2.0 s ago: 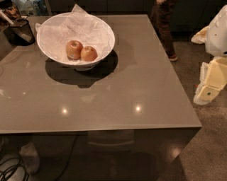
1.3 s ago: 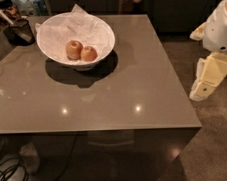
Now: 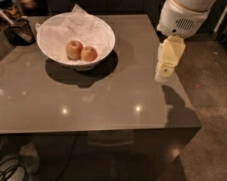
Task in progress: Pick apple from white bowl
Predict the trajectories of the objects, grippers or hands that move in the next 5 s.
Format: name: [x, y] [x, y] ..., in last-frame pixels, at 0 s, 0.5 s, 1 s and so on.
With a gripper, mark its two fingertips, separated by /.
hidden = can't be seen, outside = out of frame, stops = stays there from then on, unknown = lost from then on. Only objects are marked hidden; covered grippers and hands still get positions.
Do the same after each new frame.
robot gripper: [160, 80]/[163, 60] [143, 72]/[146, 52] [121, 59]/[125, 42] [114, 56]/[118, 39] [104, 53]/[109, 37] [96, 49]/[100, 35] [92, 47]/[96, 33] [89, 48]/[94, 34] [87, 48]/[92, 36] [84, 50]/[91, 38] [79, 51]/[89, 40]

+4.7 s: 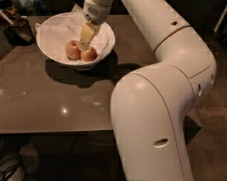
small red apple: [89, 54] [89, 54] [89, 54] [89, 54] [89, 54] [89, 54] [89, 54] [89, 54] [88, 54] [90, 51] [91, 49]
robot gripper: [82, 50]/[90, 38] [78, 52]/[89, 40] [75, 55]/[89, 42] [75, 57]/[90, 44] [76, 59]/[92, 47] [79, 61]/[94, 49] [81, 62]/[95, 51] [82, 62]/[95, 52] [82, 62]/[93, 53] [84, 59]/[95, 49] [86, 56]/[96, 46]

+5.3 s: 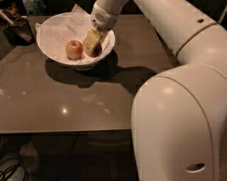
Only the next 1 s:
small red apple: [92, 48] [85, 42] [77, 37]
robot gripper: [88, 53]/[97, 44] [81, 50]/[89, 39] [73, 46]/[81, 34]

